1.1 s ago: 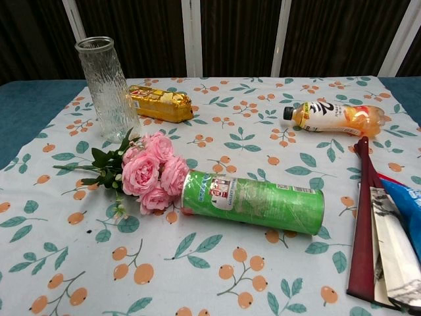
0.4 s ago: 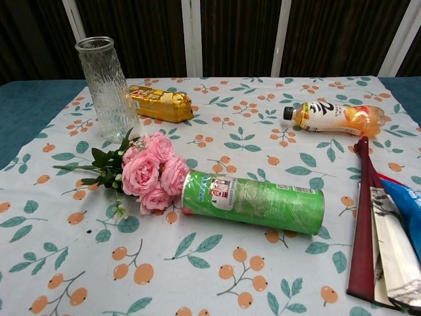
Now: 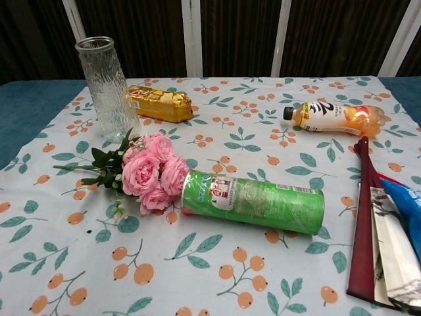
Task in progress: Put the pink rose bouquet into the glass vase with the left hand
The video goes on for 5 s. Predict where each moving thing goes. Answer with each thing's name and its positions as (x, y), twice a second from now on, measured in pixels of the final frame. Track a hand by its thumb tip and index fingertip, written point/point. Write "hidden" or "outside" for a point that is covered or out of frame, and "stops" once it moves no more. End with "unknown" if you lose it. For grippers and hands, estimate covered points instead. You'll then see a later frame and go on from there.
pink rose bouquet: (137, 172) (137, 172) (145, 169) (146, 158) (173, 53) hidden hidden (96, 13) (90, 9) (80, 21) (58, 29)
left robot hand: outside (103, 180)/(128, 116) (143, 194)/(172, 128) (147, 180)/(167, 130) (176, 67)/(191, 9) outside outside outside outside outside outside

